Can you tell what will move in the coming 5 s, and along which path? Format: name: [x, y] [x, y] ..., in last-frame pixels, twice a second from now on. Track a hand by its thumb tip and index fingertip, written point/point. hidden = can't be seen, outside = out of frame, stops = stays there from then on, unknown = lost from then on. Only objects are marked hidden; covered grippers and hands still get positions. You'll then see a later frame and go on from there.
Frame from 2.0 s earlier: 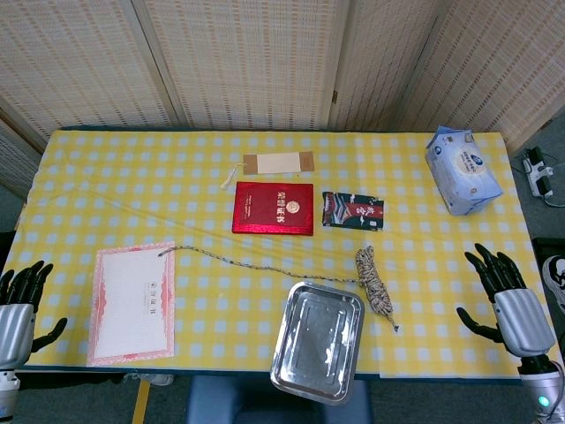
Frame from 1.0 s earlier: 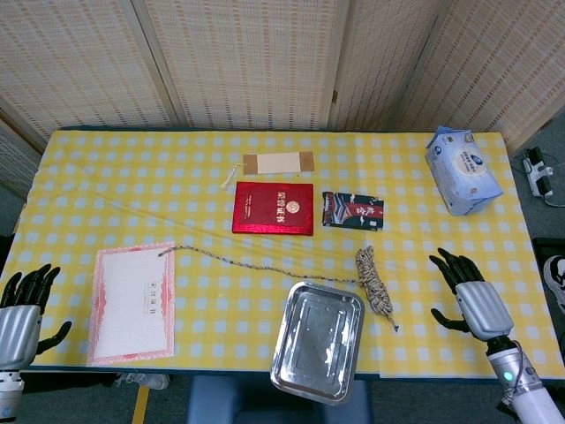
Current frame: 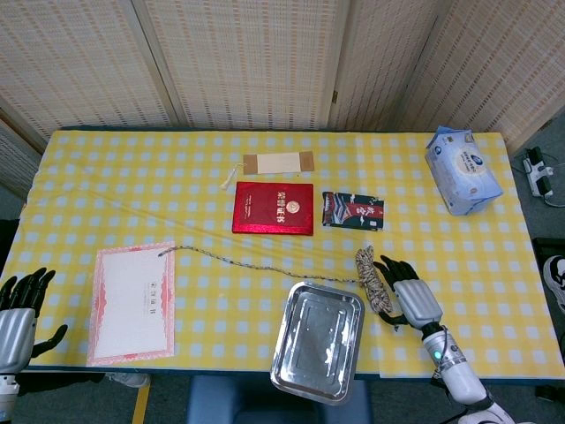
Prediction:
coiled speckled rope: [365, 278] [355, 278] [351, 277] [351, 277] [351, 277] [351, 275] [349, 267] [341, 252] [336, 242] stops
left robot hand: [65, 326]/[54, 271] [66, 326]/[54, 271] [64, 327]/[53, 272] [65, 328]/[54, 272] [64, 327]/[53, 272] [68, 323]/[59, 268] [79, 311]/[74, 257] [130, 276]/[138, 246] [168, 254]/[173, 237] [182, 255]/[186, 241] [183, 252]/[185, 243]
right robot hand: [380, 313]/[373, 262] [391, 291]/[386, 241] [392, 290]/[385, 241] [385, 294]/[375, 254] [375, 287]/[367, 263] [372, 285]/[366, 266] [371, 276]/[366, 260] [364, 260]/[358, 243] [360, 251]/[356, 234] stops

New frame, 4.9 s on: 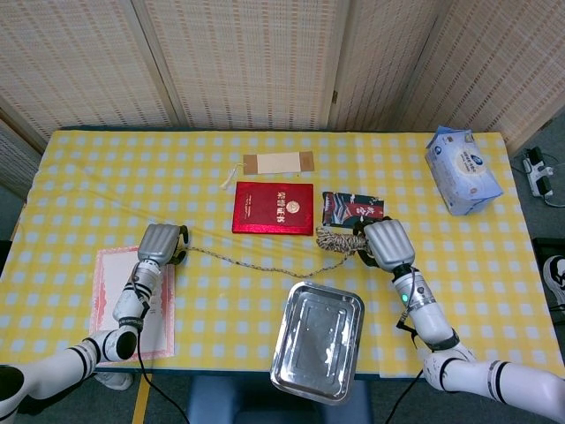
coiled speckled rope: [336, 243] [337, 243] [338, 242] [335, 244] [302, 269] [278, 277] [264, 270] [278, 224] [289, 216] [294, 216] [286, 232]
left robot hand: [185, 253]/[186, 242] [179, 252]/[180, 245] [179, 252]/[180, 246] [181, 249]/[183, 243] [193, 238]/[196, 234] [233, 235]/[236, 231] [249, 245]/[253, 240] [214, 261]/[217, 255] [176, 258]/[179, 253] [155, 253]/[158, 247] [158, 245]/[161, 239]
right robot hand: [359, 252]/[355, 235] [361, 252]/[357, 235] [362, 251]/[358, 234] [359, 253]/[354, 236] [321, 278]/[314, 260] [293, 286]/[287, 268] [272, 278]/[267, 260] [286, 238]/[290, 218] [299, 231]/[305, 211] [304, 232]/[309, 212] [298, 247]/[300, 226]

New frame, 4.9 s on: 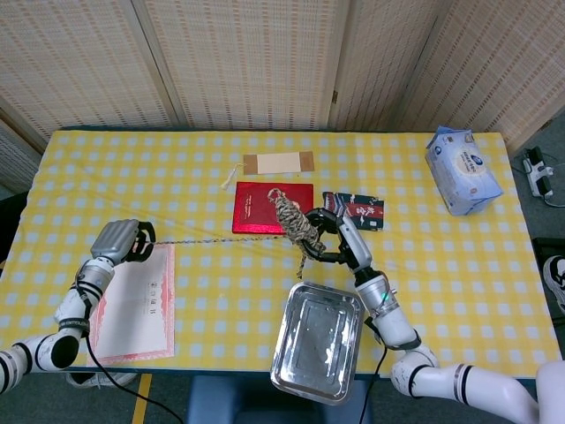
coiled speckled rope: [290, 225] [270, 257] [255, 277] [248, 283] [252, 258] [264, 234] [272, 231] [261, 251] [249, 274] [241, 289] [240, 282]
left robot hand: [151, 246]/[154, 240] [186, 241]/[189, 236] [221, 240]/[223, 235] [244, 249]/[248, 244] [240, 263]/[244, 259] [214, 269]/[217, 265] [191, 267]/[195, 262] [199, 261]/[203, 257] [217, 258]/[221, 254] [232, 255]/[236, 251] [235, 260]/[240, 255]
right robot hand: [301, 241]/[305, 220] [284, 270]/[282, 249] [269, 288]/[265, 269] [257, 293]/[254, 272] [259, 269]/[260, 249] [272, 246]/[276, 227] [281, 243]/[285, 222] [272, 265]/[273, 242] [261, 286]/[258, 264] [252, 299]/[247, 279] [248, 292]/[245, 271]

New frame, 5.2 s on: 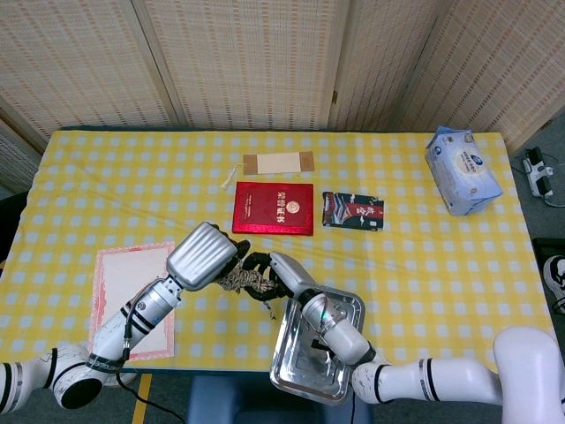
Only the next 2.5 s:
coiled speckled rope: [239, 279] [238, 250] [248, 235] [255, 234] [269, 233] [292, 241]
left robot hand: [237, 263]/[241, 257] [240, 274]/[245, 268] [233, 278]/[237, 274] [219, 280]/[239, 246] [186, 276]/[203, 232] [123, 263]/[128, 220]
right robot hand: [246, 288]/[245, 268] [249, 268]/[248, 245] [257, 249]/[260, 227] [265, 248]/[266, 225] [278, 246]/[279, 223] [302, 251]/[300, 229]

